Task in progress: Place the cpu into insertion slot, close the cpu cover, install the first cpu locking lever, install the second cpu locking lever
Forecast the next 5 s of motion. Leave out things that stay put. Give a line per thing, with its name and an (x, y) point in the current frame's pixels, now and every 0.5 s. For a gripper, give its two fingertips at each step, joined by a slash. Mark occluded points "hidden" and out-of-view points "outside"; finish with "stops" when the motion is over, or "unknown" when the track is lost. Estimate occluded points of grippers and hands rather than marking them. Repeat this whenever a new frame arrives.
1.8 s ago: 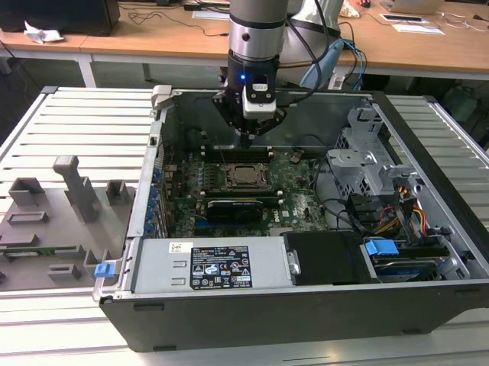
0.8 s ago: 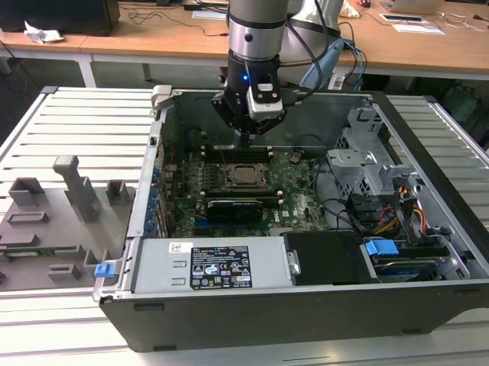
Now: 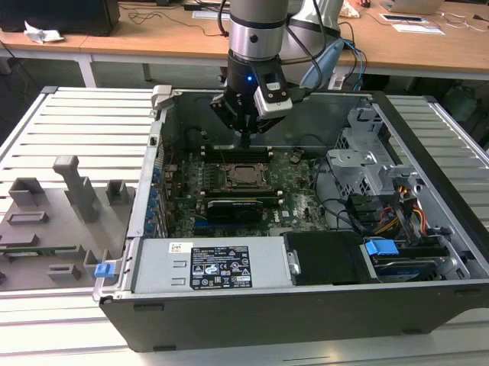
gripper: (245, 148)/(245, 148) (245, 148)/(245, 148) (245, 148)/(245, 148) (245, 148)/(245, 148) (245, 148)/(245, 148) (239, 149)/(238, 149) (236, 149)/(236, 149) (233, 149)/(233, 149) (228, 149)/(228, 149) (223, 150)/(223, 150) (220, 150)/(219, 150)

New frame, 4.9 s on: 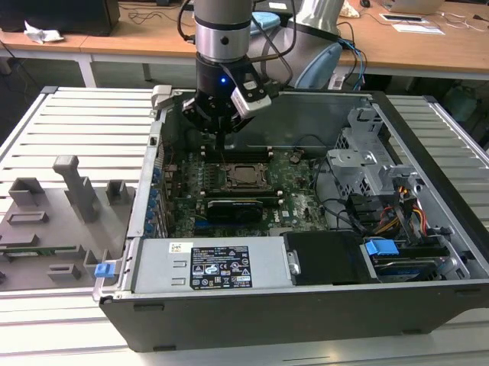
gripper: (221, 150)/(220, 150) (216, 150)/(216, 150) (214, 151)/(214, 151) (212, 151)/(212, 151) (210, 151)/(210, 151) (208, 151)/(207, 151) (208, 150)/(207, 150) (208, 149)/(207, 149) stops

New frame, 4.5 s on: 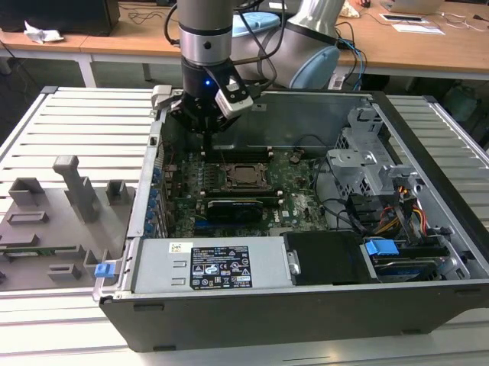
metal cpu locking lever: (222, 156) (222, 156) (223, 155) (223, 155) (225, 155) (227, 154) (236, 156) (241, 157) stops
gripper: (209, 149)/(208, 149) (211, 148)/(210, 148) (213, 146)/(213, 146) (216, 145)/(216, 145) (220, 145)/(220, 145) (225, 146)/(225, 146) (228, 146)/(228, 146) (229, 146)/(229, 146) stops

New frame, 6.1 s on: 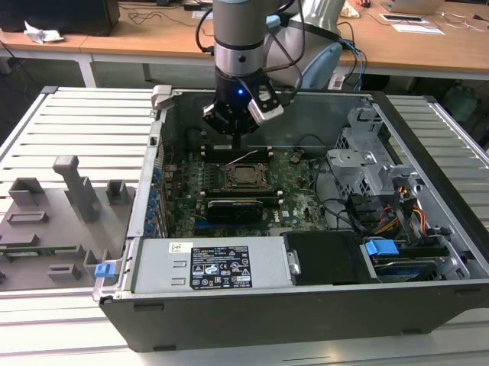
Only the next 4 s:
gripper: (236, 148)/(236, 148) (238, 150)/(238, 150) (240, 151)/(240, 151) (242, 153)/(242, 153) (244, 153)/(244, 153) (246, 154)/(245, 154) (247, 155)/(247, 155) (249, 156)/(249, 156) (251, 157)/(251, 157)

